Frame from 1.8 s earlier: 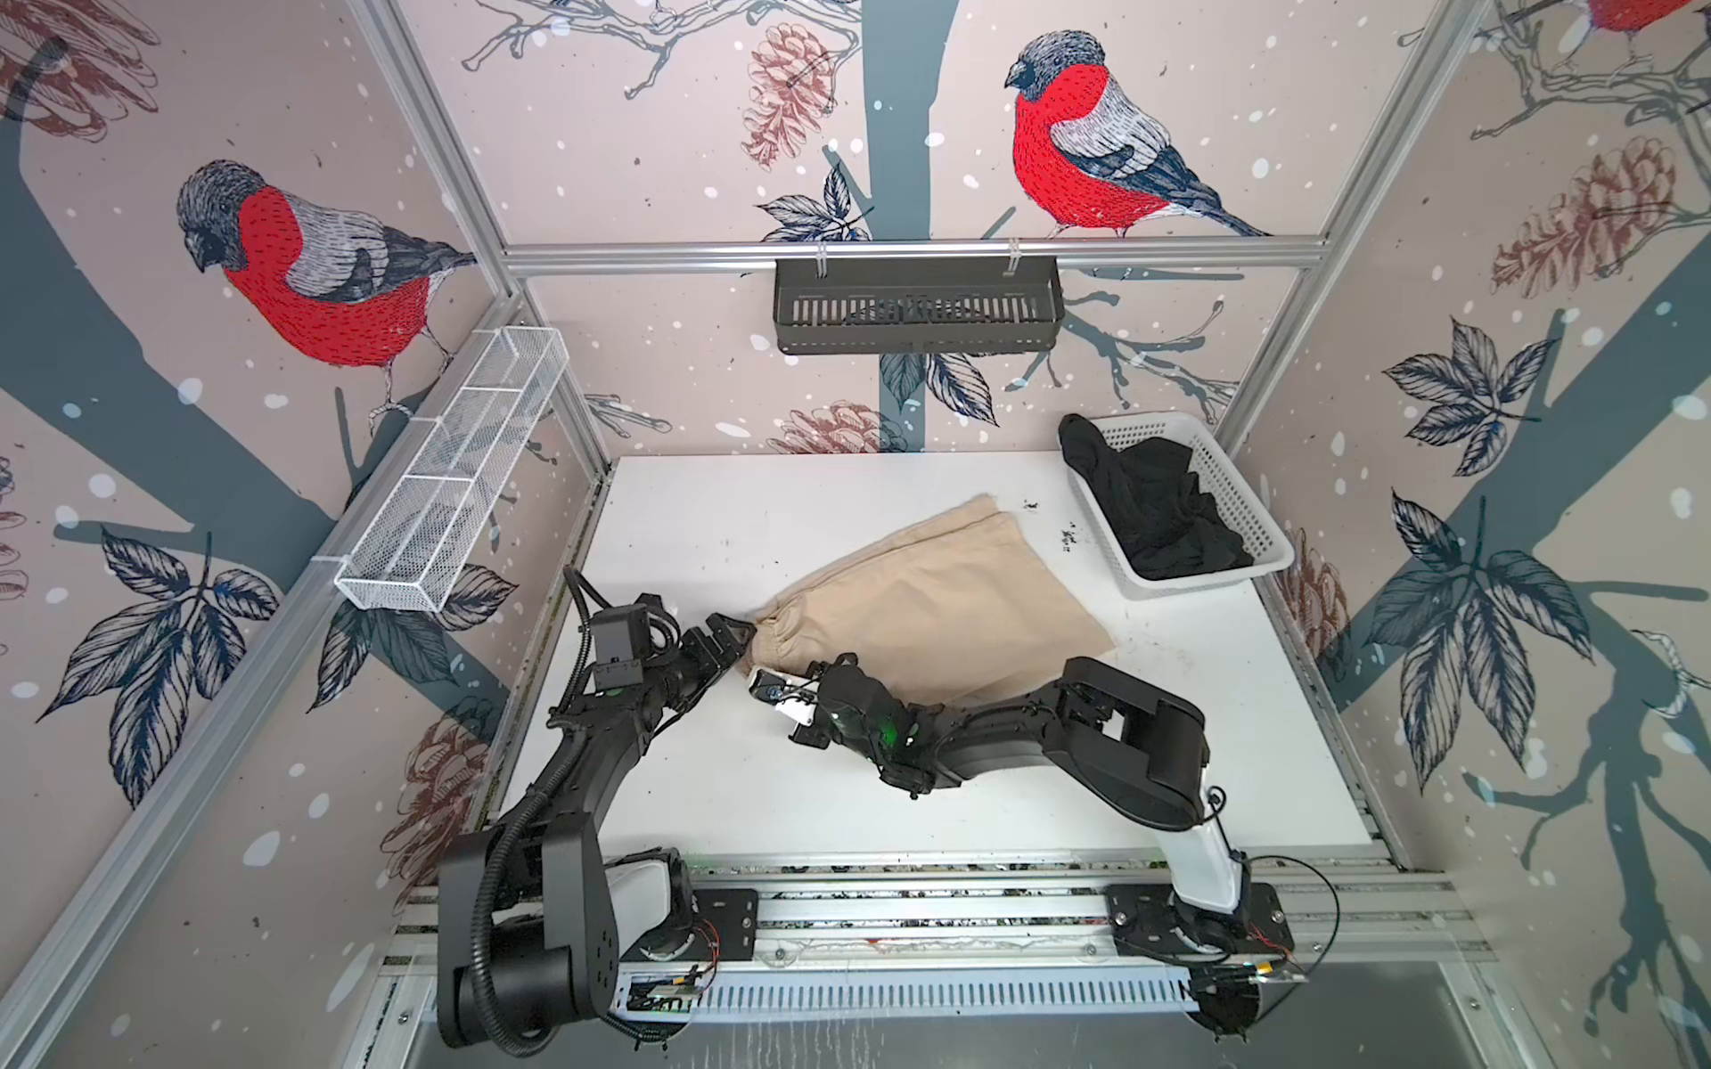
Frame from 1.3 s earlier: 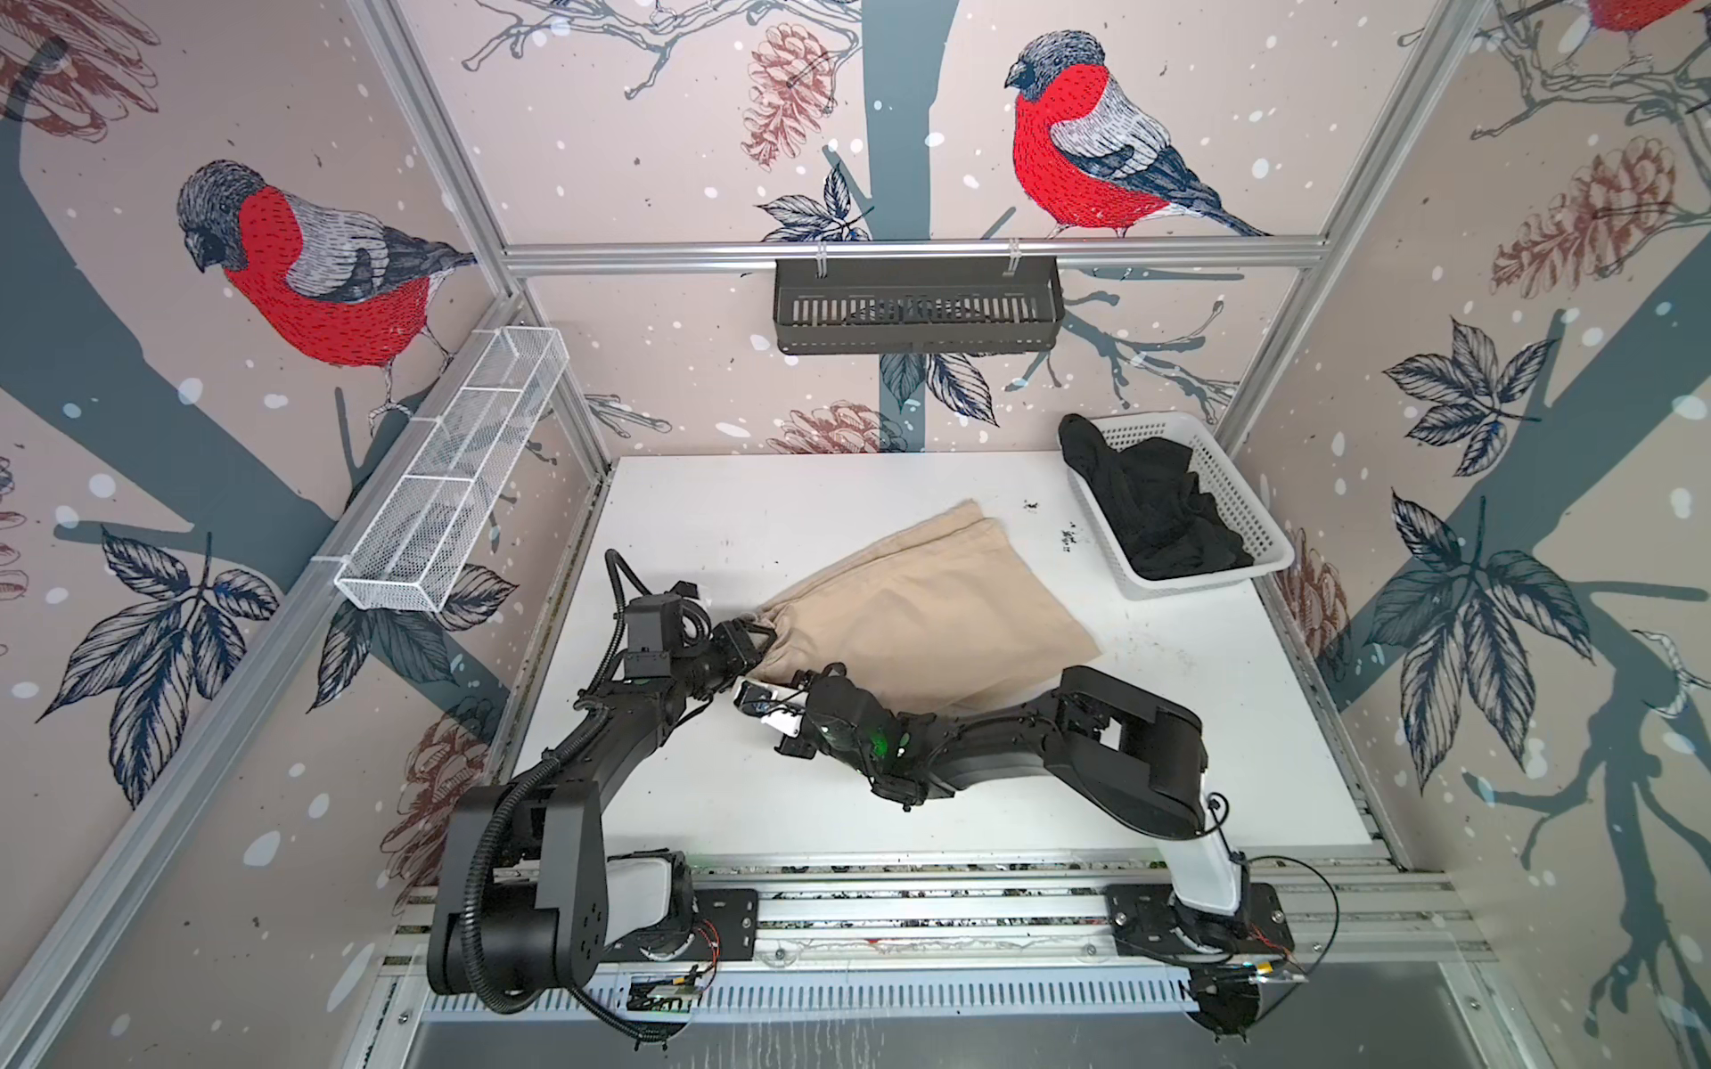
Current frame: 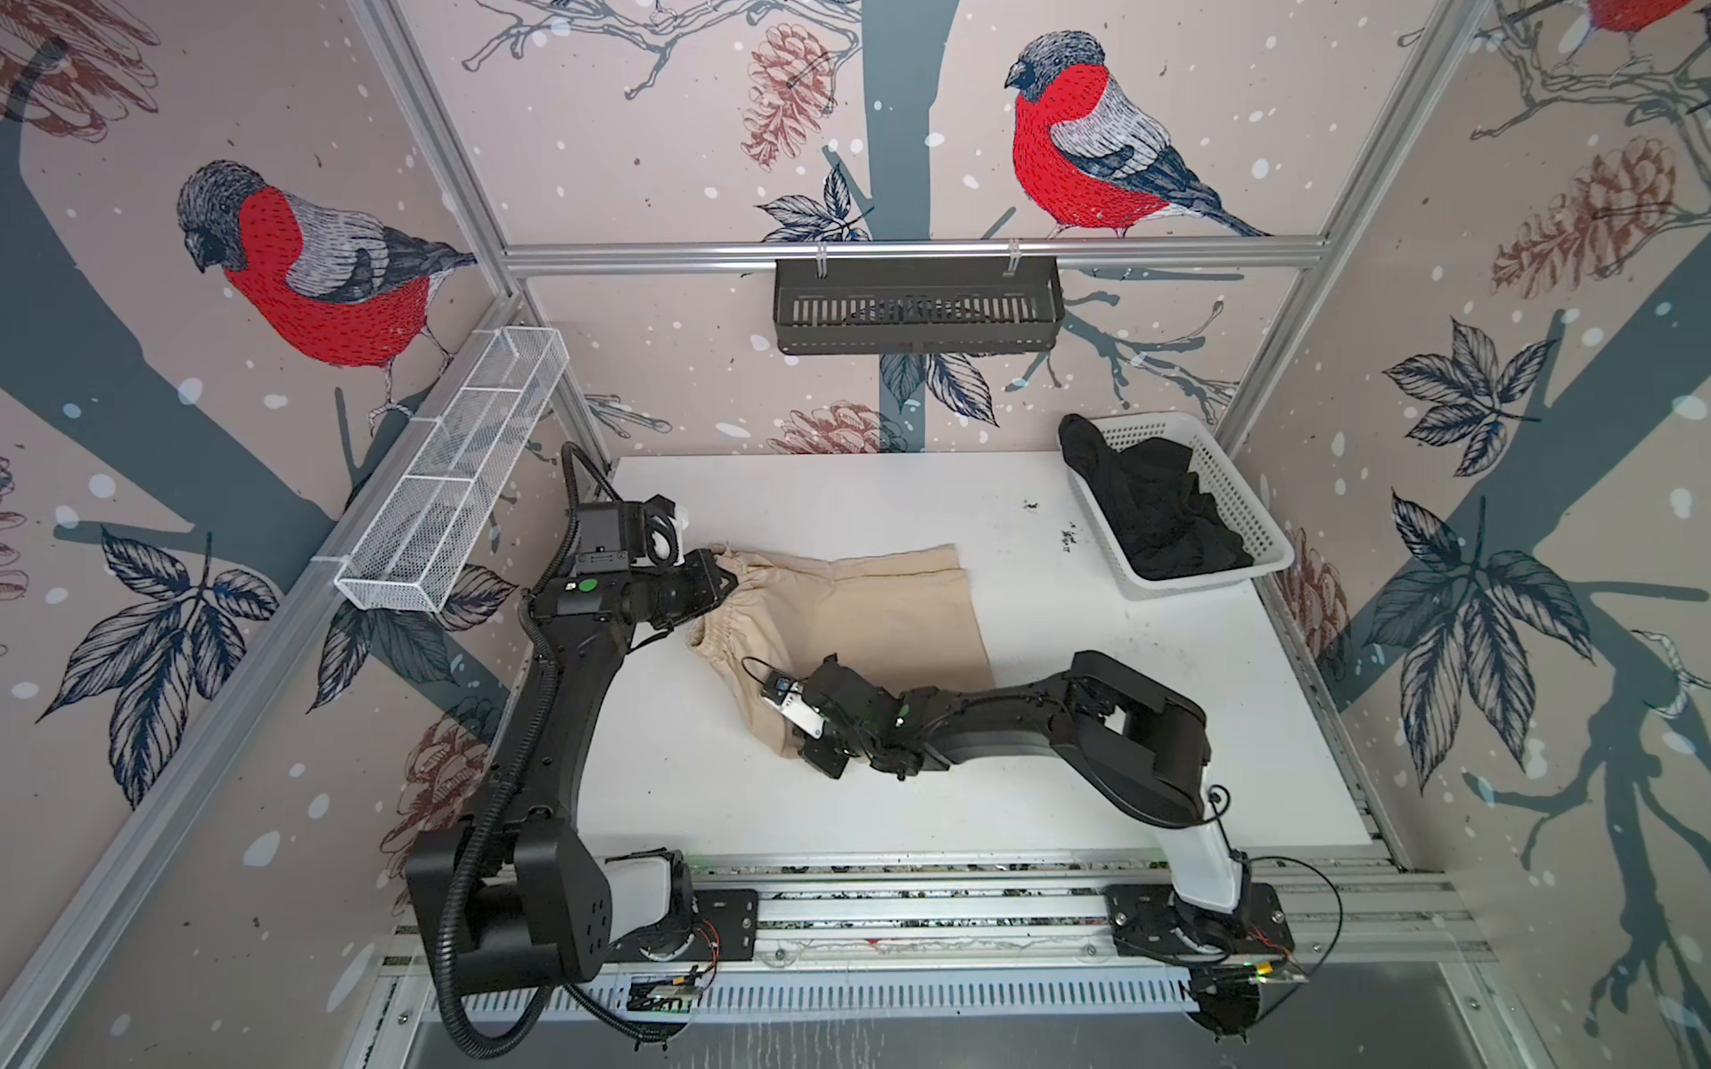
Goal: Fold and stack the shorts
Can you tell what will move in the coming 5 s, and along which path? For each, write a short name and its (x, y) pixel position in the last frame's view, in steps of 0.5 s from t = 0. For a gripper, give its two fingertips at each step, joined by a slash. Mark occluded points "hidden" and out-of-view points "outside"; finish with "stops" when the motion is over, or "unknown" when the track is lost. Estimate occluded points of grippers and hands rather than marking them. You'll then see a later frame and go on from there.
beige shorts: (845, 644) (834, 651) (827, 652) (824, 654) (833, 663) (849, 669) (854, 674) stops
robot's left gripper: (730, 582)/(735, 579) (710, 565)/(716, 563) (707, 557)/(713, 555) (709, 554)/(715, 552) (759, 561)/(764, 559) (812, 583)/(817, 582) (856, 607)/(862, 607) (893, 637)/(920, 639) (842, 564)/(902, 565) (782, 640)/(842, 634) (795, 684)/(852, 677)
robot's right gripper: (797, 732)/(801, 723) (820, 703)/(834, 684) (784, 734)/(787, 729) (776, 728)/(790, 706) (925, 767)/(931, 761) (903, 776)/(907, 772) (912, 784)/(925, 770) (920, 775)/(942, 753) (945, 702)/(966, 687) (916, 711)/(926, 701) (905, 697)/(927, 679)

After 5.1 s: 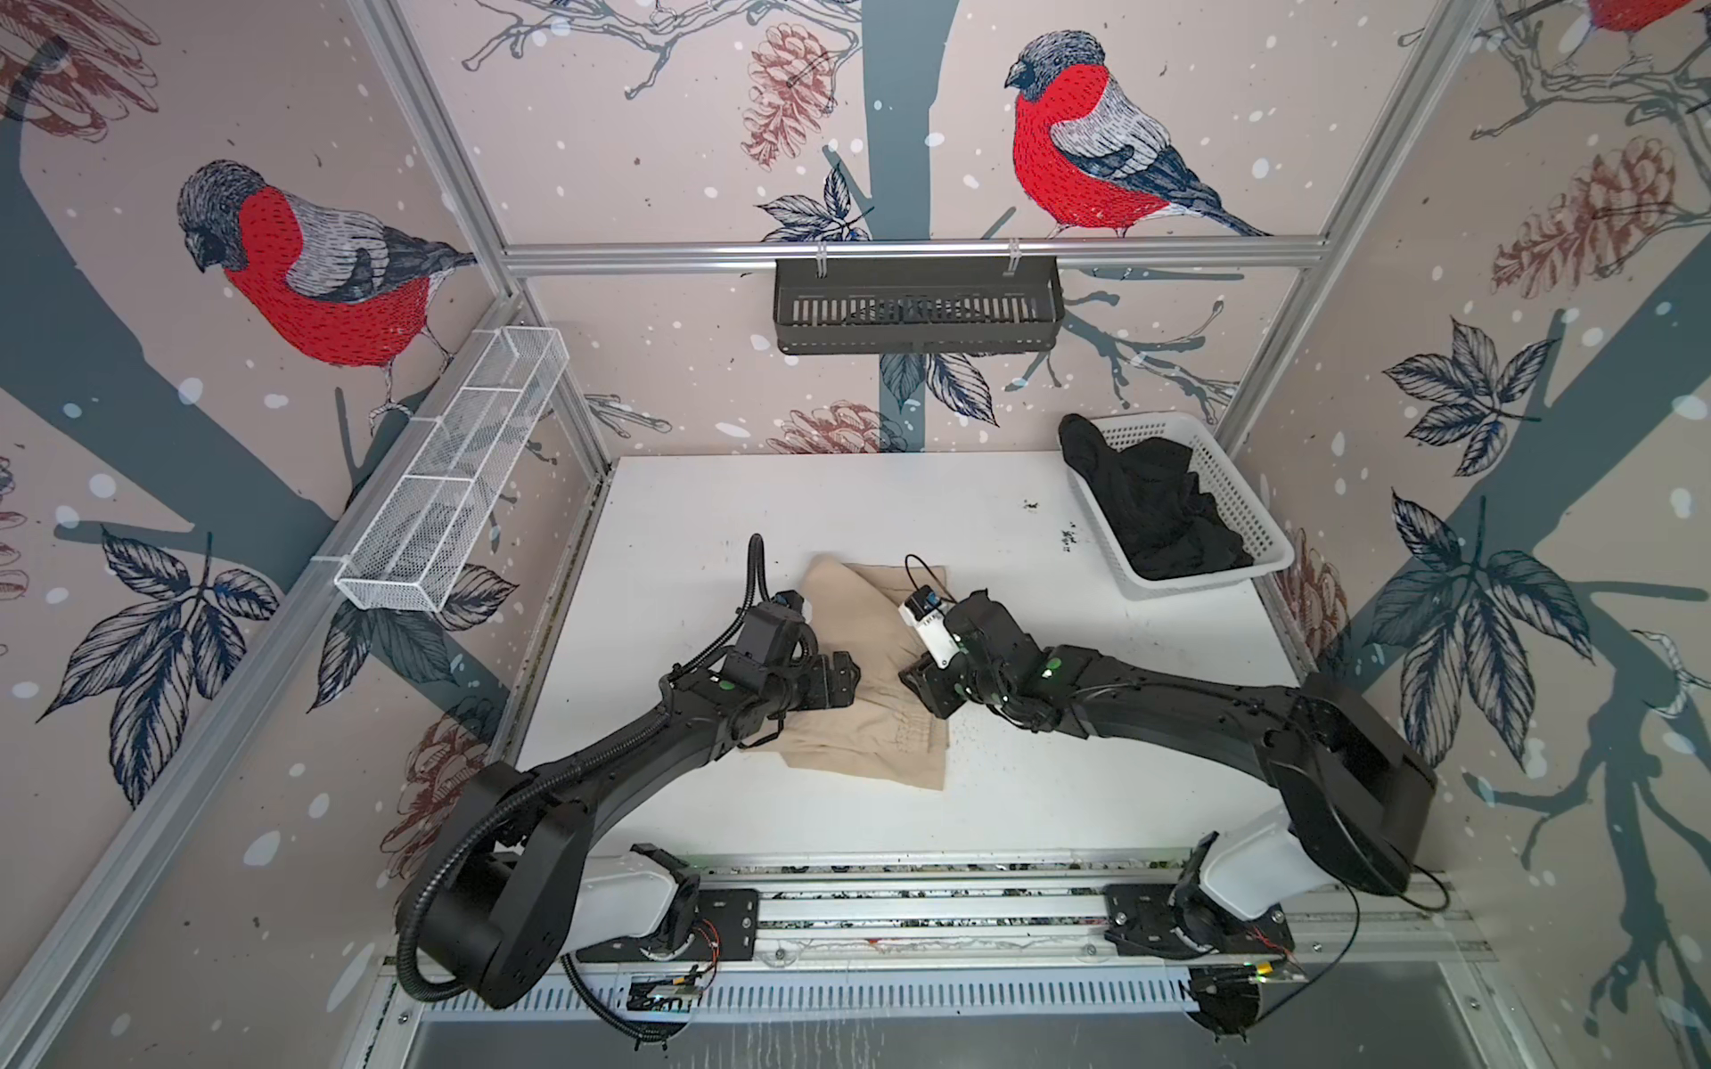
beige shorts: (864, 676) (864, 676) (864, 676) (864, 676) (861, 674) (842, 661) (820, 647) (807, 632) (786, 607) stops
robot's left gripper: (802, 678)/(859, 674) (825, 715)/(869, 718) (831, 737)/(880, 740) (828, 641)/(890, 649) (772, 614)/(838, 618) (745, 620)/(810, 616) (738, 679)/(796, 659) (732, 661)/(787, 635) (710, 668)/(767, 643) (780, 723)/(781, 723) (822, 694)/(823, 693)
robot's right gripper: (902, 676)/(924, 660) (915, 659)/(924, 654) (919, 653)/(931, 646) (929, 661)/(966, 641) (921, 746)/(959, 723) (831, 737)/(867, 713) (853, 710)/(891, 680) (853, 753)/(867, 737) (753, 723)/(769, 704) (905, 683)/(925, 669) (995, 667)/(1018, 659)

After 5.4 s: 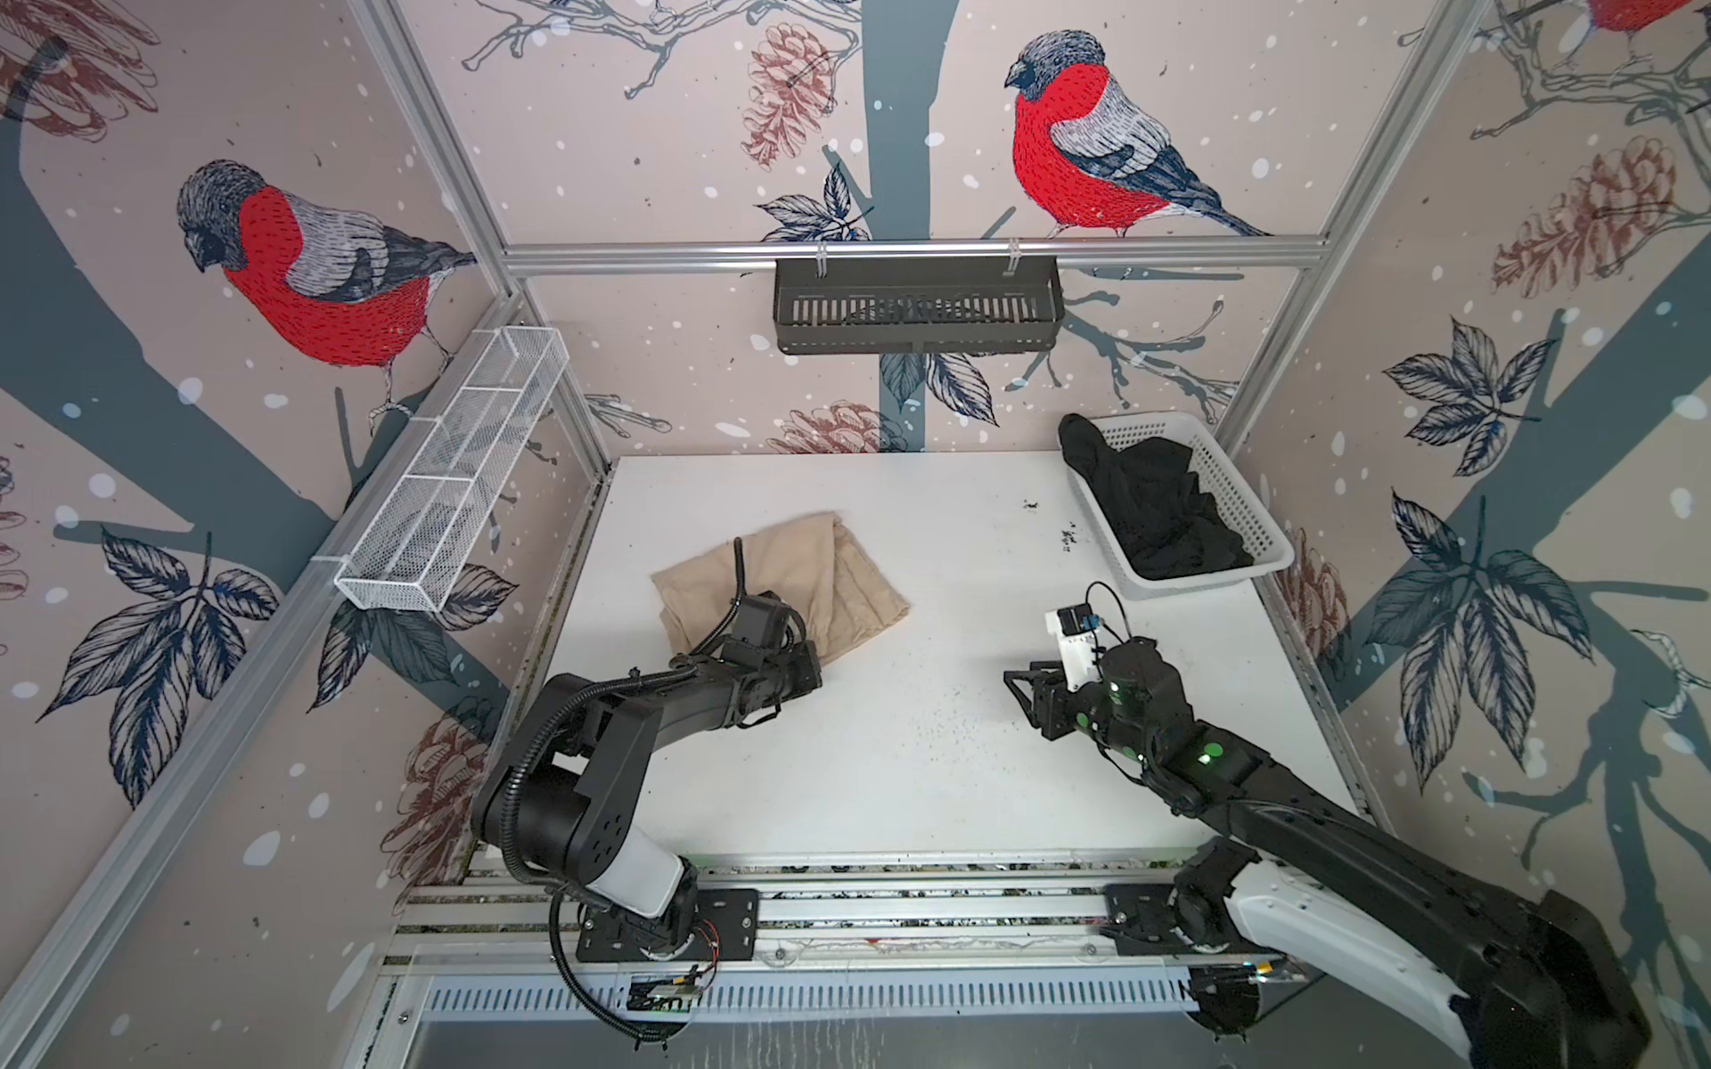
beige shorts: (781, 593) (747, 555) (734, 537) (732, 532) (732, 532) (731, 532) (729, 532) stops
robot's left gripper: (812, 671)/(814, 670) (748, 621)/(750, 620) (724, 597)/(726, 597) (722, 602)/(743, 595) (839, 570)/(840, 570) (864, 555)/(865, 555) (835, 550)/(837, 550) (793, 542)/(795, 542) (800, 528)/(831, 527) (726, 536)/(769, 528) (695, 540)/(750, 536)
robot's right gripper: (1006, 675)/(1031, 667) (992, 674)/(1015, 666) (992, 661)/(1016, 654) (999, 647)/(1028, 639) (997, 648)/(1029, 640) (1011, 653)/(1043, 645) (1013, 651)/(1046, 644) (1014, 650)/(1048, 643) (1012, 633)/(1050, 627) (988, 631)/(1030, 622) (1043, 573)/(1094, 572)

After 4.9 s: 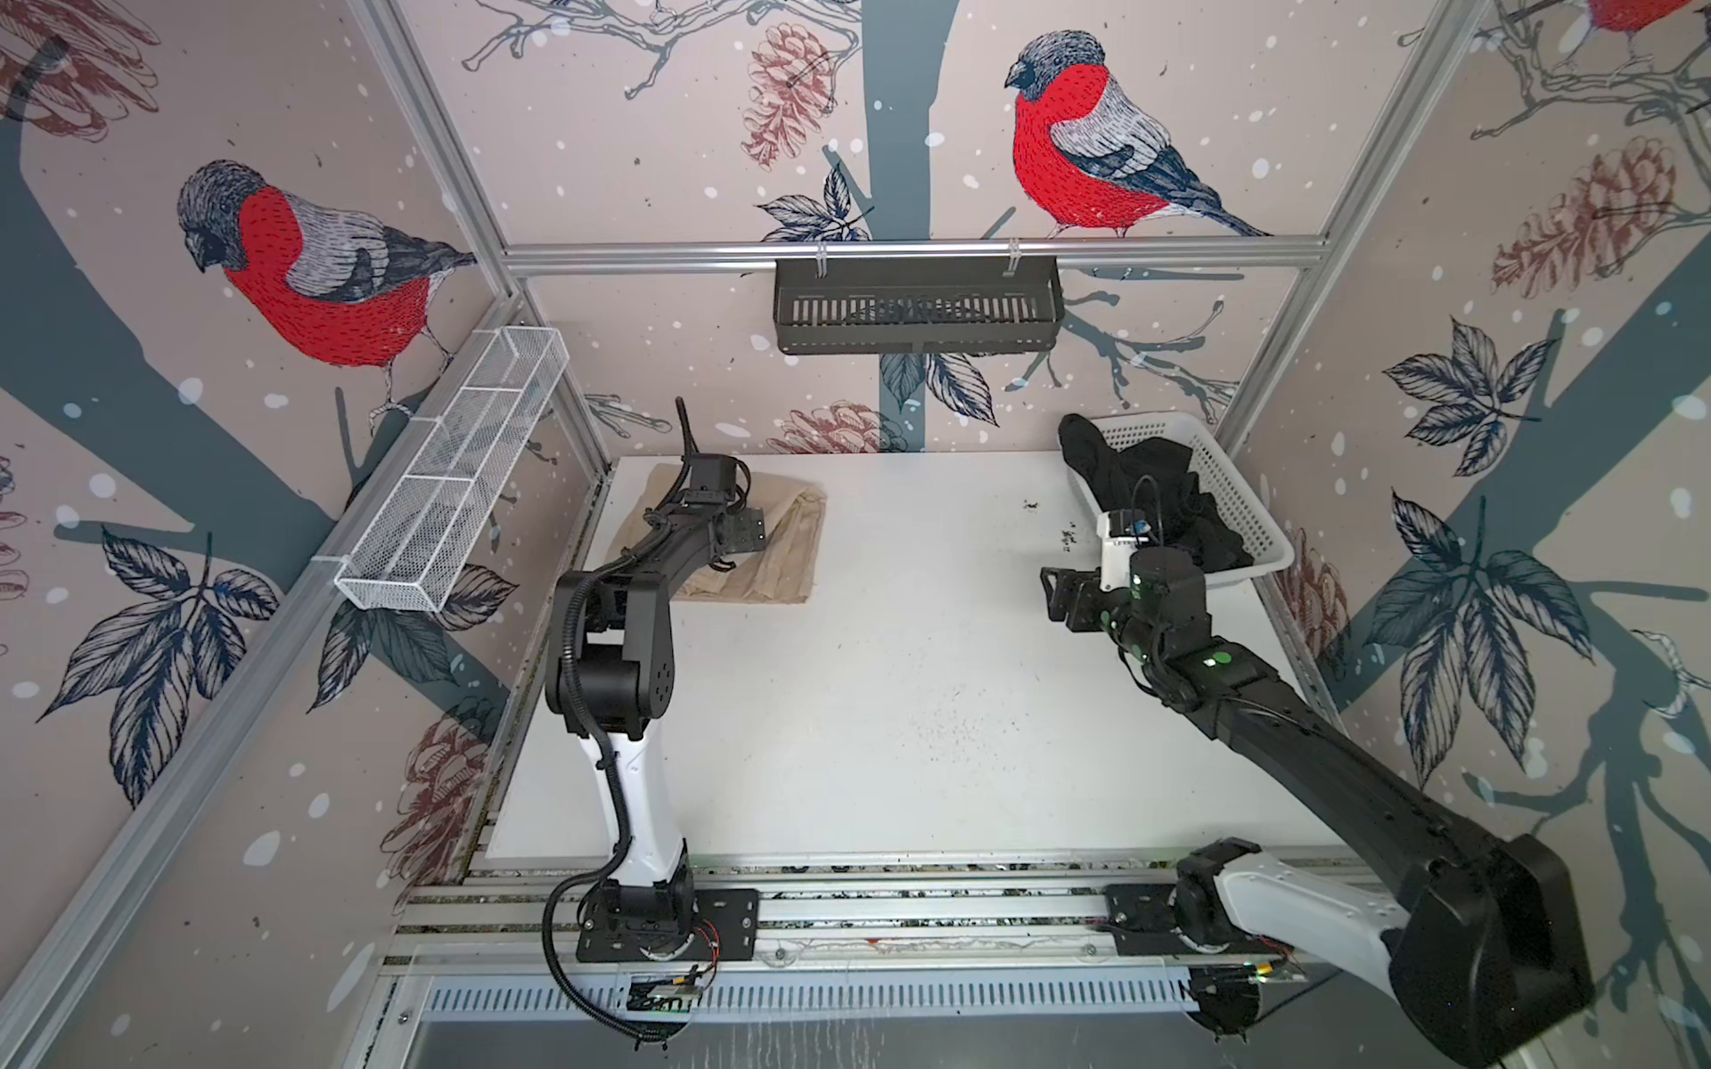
black shorts: (1155, 502) (1155, 502) (1155, 502) (1155, 502) (1155, 502) (1155, 502) (1150, 502) (1137, 512) (1142, 524) (1016, 583) (930, 622)
white plastic basket: (1176, 502) (1176, 502) (1176, 502) (1176, 502) (1176, 502) (1176, 502) (1168, 505) (1146, 523) stops
robot's left gripper: (693, 536)/(749, 531) (686, 539)/(739, 534) (675, 525)/(729, 518) (734, 509)/(791, 504) (756, 545)/(808, 539) (761, 536)/(812, 530) (760, 543)/(811, 537) (758, 557)/(810, 551) (756, 557)/(809, 553) (716, 532)/(779, 528) (716, 562)/(777, 555)
robot's right gripper: (1043, 573)/(1094, 572) (1048, 573)/(1099, 573) (1081, 524)/(1136, 530) (1163, 472)/(1232, 484) (1161, 502)/(1227, 509) (1179, 530)/(1192, 532) (1165, 479)/(1167, 479) (1173, 414)/(1176, 414) (1149, 344)/(1152, 342) (961, 388)/(963, 384) (794, 468)/(811, 437)

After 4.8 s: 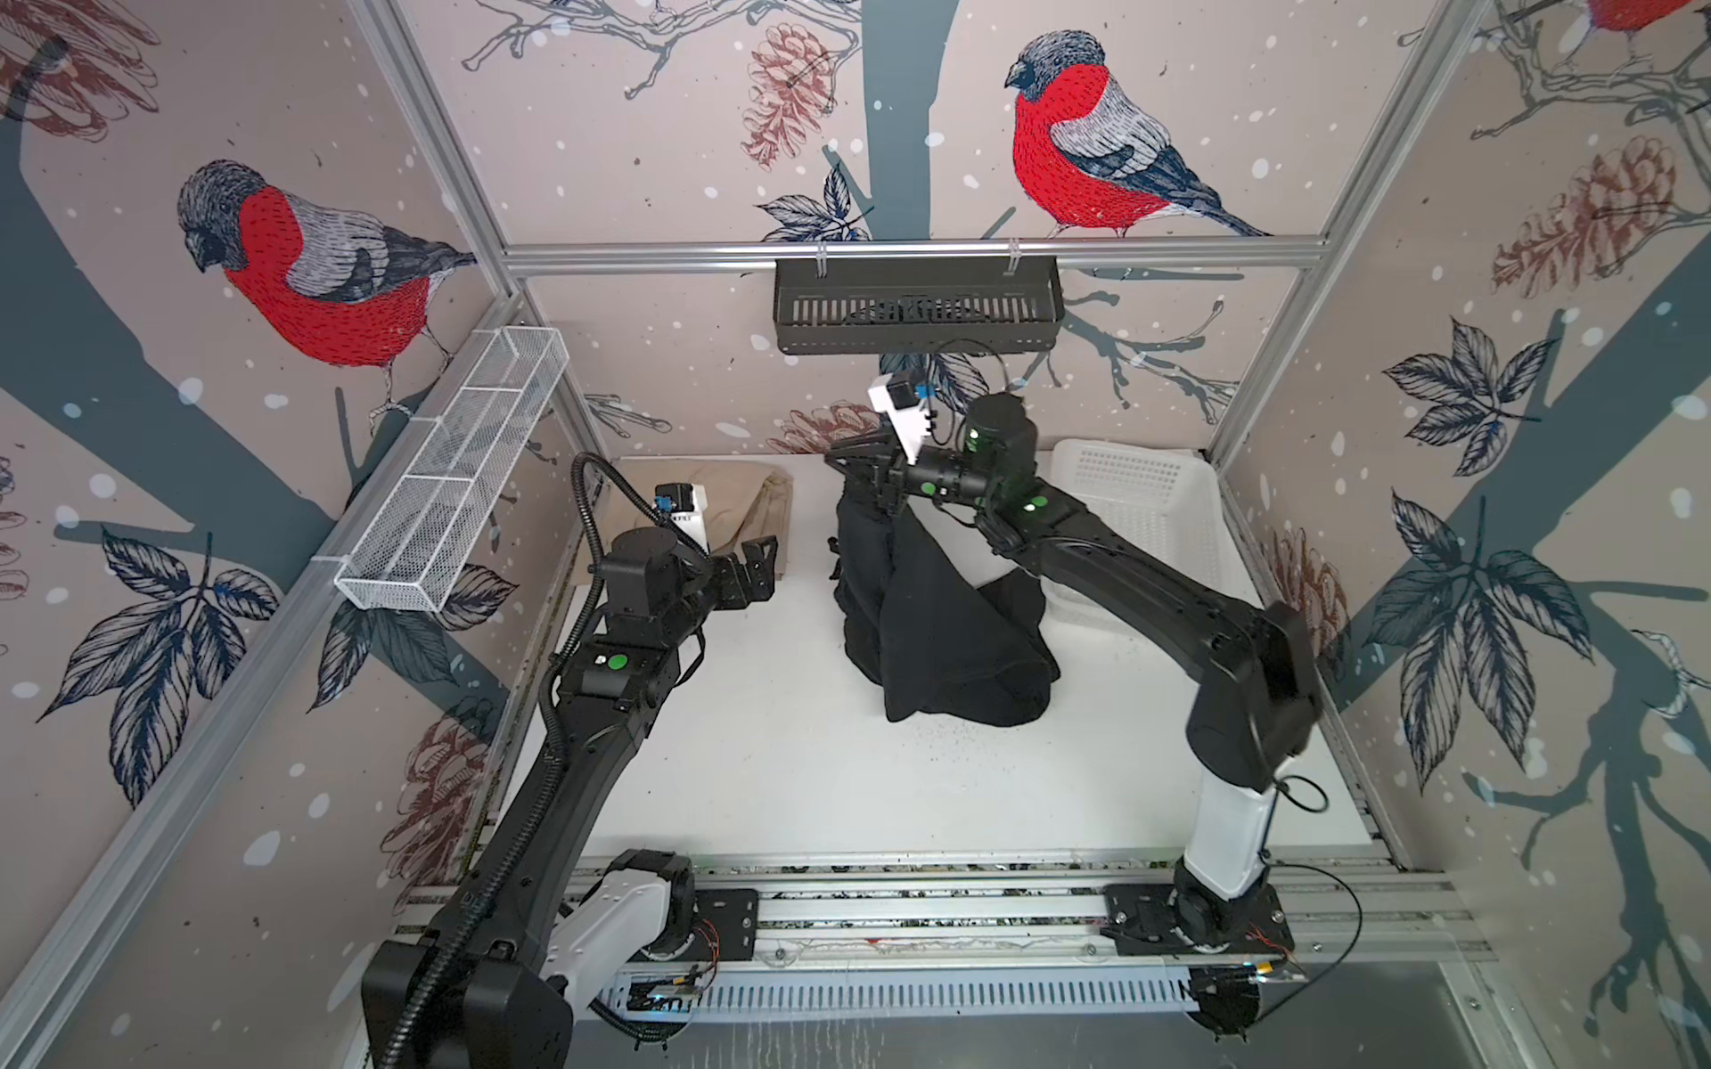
black shorts: (936, 617) (922, 628) (922, 628) (922, 628) (921, 622) (920, 622) (923, 621) (908, 599) (812, 557) (891, 618) (906, 631)
robot's left gripper: (711, 545)/(774, 540) (731, 583)/(788, 572) (763, 601)/(812, 585) (790, 601)/(832, 587) (824, 570)/(825, 570) (796, 511)/(797, 511) (720, 515)/(760, 509) (696, 540)/(758, 526) (668, 536)/(733, 521) (717, 569)/(774, 557) (723, 594)/(778, 581)
robot's right gripper: (825, 456)/(830, 446) (897, 488)/(932, 471) (956, 563)/(1000, 557) (1005, 576)/(1054, 573) (966, 584)/(1013, 565) (845, 642)/(892, 598) (828, 620)/(867, 591) (875, 523)/(879, 521) (844, 501)/(847, 499) (943, 618)/(987, 606) (828, 595)/(858, 545)

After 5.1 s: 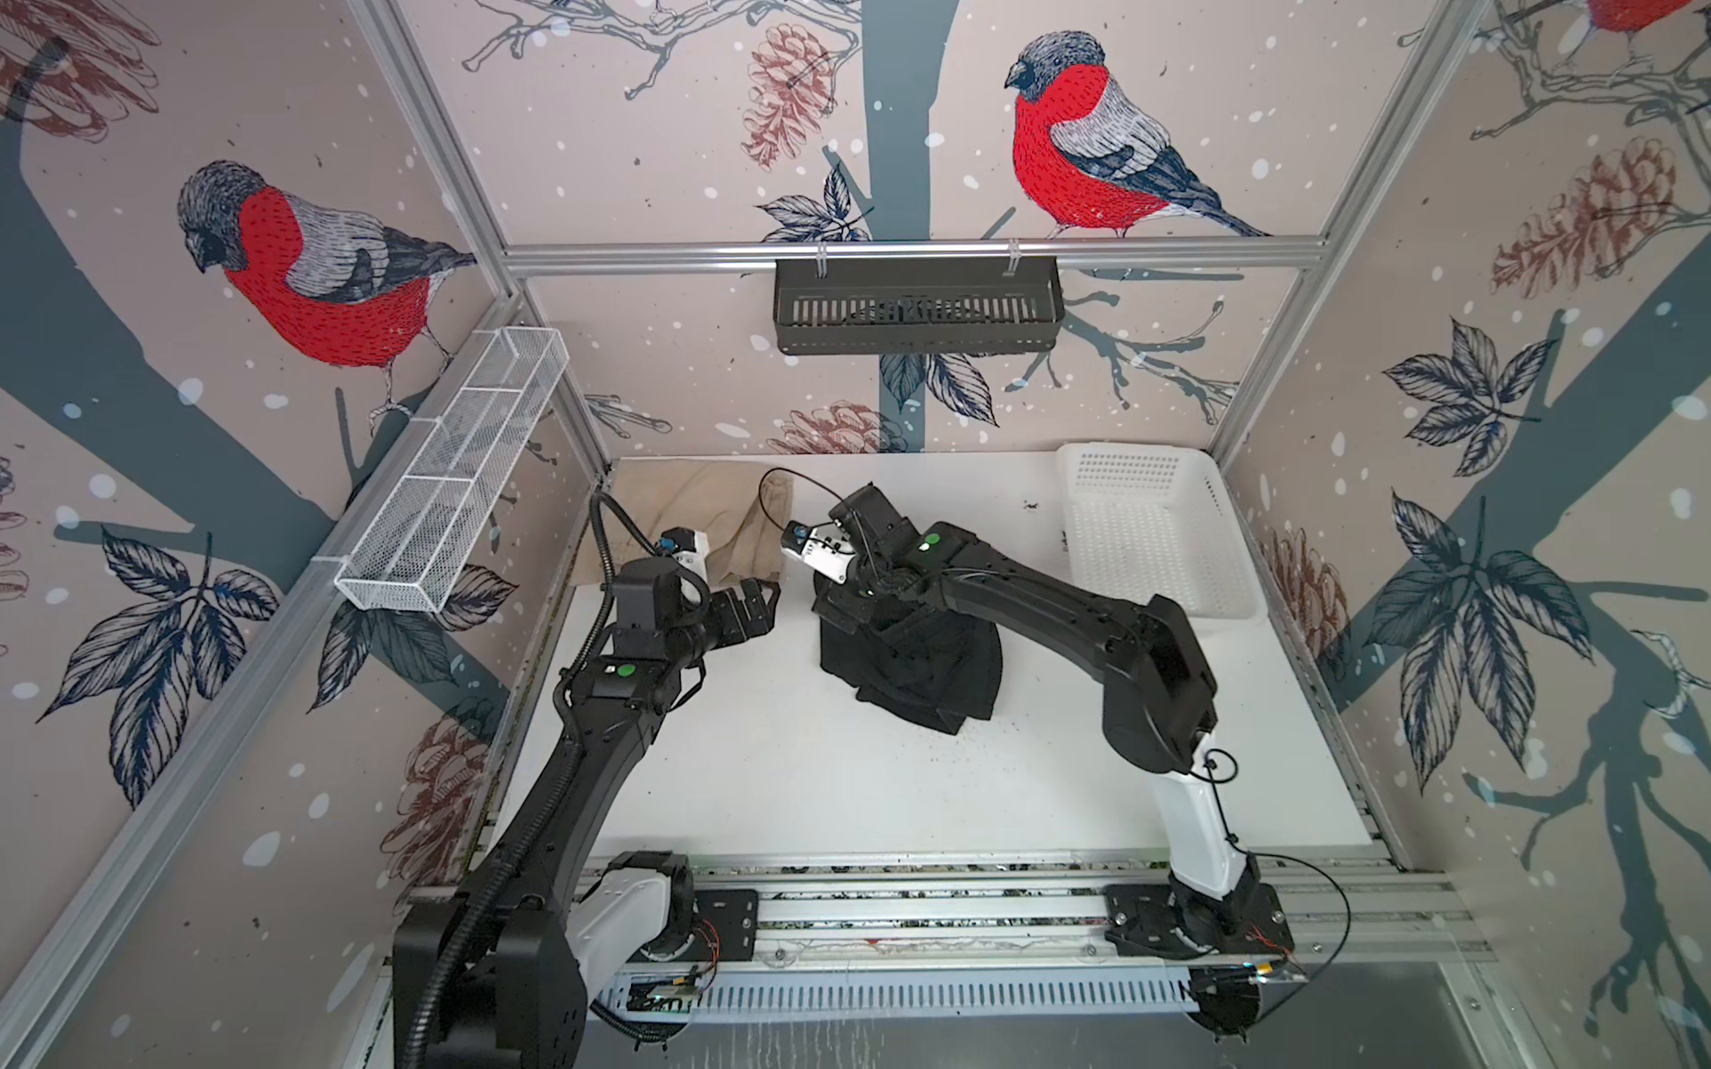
black shorts: (906, 631) (914, 631) (939, 628) (949, 631) (952, 630) (945, 629) (942, 646) (938, 663) stops
robot's left gripper: (722, 601)/(777, 587) (732, 613)/(787, 600) (837, 630)/(885, 638) (882, 626)/(929, 638) (912, 617)/(912, 617) (816, 554)/(819, 554) (827, 576)/(829, 577) (823, 588)/(825, 589) (790, 585)/(851, 602) (819, 604)/(869, 633) (834, 613)/(864, 631)
robot's right gripper: (818, 608)/(843, 556) (860, 542)/(863, 538) (957, 503)/(959, 501) (957, 510)/(960, 508) (981, 511)/(983, 509) (1012, 567)/(1018, 563) (973, 610)/(1017, 584) (972, 639)/(1012, 611) (1006, 604)/(1010, 602) stops

